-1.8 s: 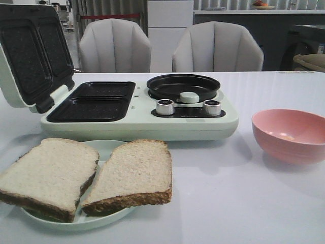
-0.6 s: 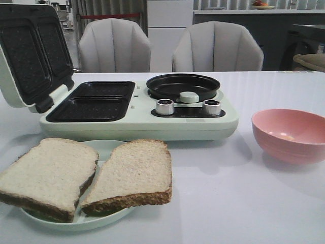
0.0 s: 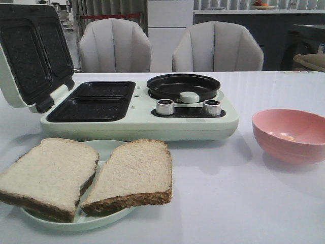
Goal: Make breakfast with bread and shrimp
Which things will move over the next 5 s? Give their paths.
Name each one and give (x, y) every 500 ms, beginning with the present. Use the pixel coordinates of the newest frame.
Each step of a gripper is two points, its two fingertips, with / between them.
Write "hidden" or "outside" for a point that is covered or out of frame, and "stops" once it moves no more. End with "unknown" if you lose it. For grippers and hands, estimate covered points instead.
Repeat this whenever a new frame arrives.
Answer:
pale bread slice: (48, 177) (48, 177) (48, 177) (48, 177) (48, 177) (48, 177) (56, 174) (55, 149) (61, 93) (79, 64) (98, 60)
brown-crusted bread slice: (132, 175) (132, 175) (132, 175) (132, 175) (132, 175) (132, 175) (138, 174) (134, 175) (130, 177) stops
robot's left gripper: outside outside outside outside outside (21, 165)/outside (29, 173)/(14, 206) (18, 154)/(13, 166) (19, 90)/(16, 102) (59, 42)/(59, 51) (82, 56)/(82, 63)

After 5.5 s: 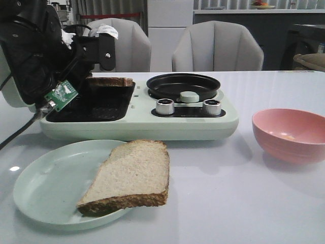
pale bread slice: (106, 82) (105, 83) (101, 82) (96, 93) stops
robot's left gripper: (91, 83)/(91, 93) (84, 75)/(87, 100) (64, 47)/(77, 70) (55, 27)/(75, 48) outside outside outside stops

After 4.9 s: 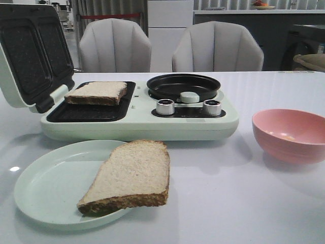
brown-crusted bread slice: (130, 177) (130, 177) (130, 177) (129, 178) (132, 160) (128, 124) (102, 102) (86, 90) (90, 94) (99, 101) (99, 101)
robot's right gripper: outside (274, 91)/(312, 107) (183, 126)/(214, 142) (156, 149)/(183, 166) (147, 154)/(159, 162) (124, 62)/(135, 71) (91, 54)/(101, 62) (89, 68)/(104, 77) (86, 53)/(107, 64) (130, 51)/(151, 54) outside

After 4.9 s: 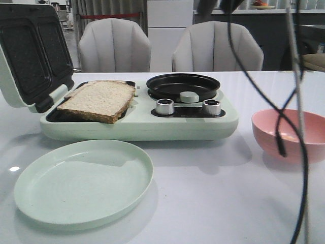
mint green sandwich maker lid: (32, 56) (32, 56) (32, 56) (32, 56) (32, 56) (32, 56) (32, 56) (32, 56) (32, 56) (35, 56) (51, 58)
robot's left gripper: outside outside outside outside outside outside outside outside outside outside/(3, 28) (31, 21)/(39, 17)
robot's right gripper: (204, 12)/(224, 9) outside outside outside outside stops

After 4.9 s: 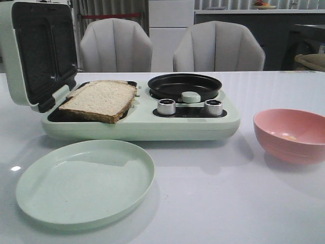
mint green sandwich maker lid: (41, 54) (78, 72) (90, 87) stops
robot's left gripper: (16, 26)/(24, 22) (89, 42)/(95, 39) (97, 81)/(102, 79) (71, 21)/(77, 20) outside outside outside stops

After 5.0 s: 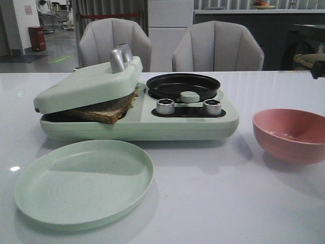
pink bowl: (291, 136) (291, 134) (259, 73) (229, 29) (204, 45) (180, 60) (198, 31) (200, 25) (241, 21) (266, 80) (287, 130)
shrimp: (287, 139) (287, 138) (256, 79) (227, 38) (208, 60) (190, 82) (192, 86) (196, 89) stops
robot's right gripper: outside (311, 140)/outside (301, 98)/(312, 101) (242, 25)/(251, 28) (217, 17)/(225, 17) (191, 38)/(196, 30) (217, 18)/(225, 14) (222, 30)/(230, 33) (268, 25)/(278, 28) (316, 94)/outside (314, 134)/outside

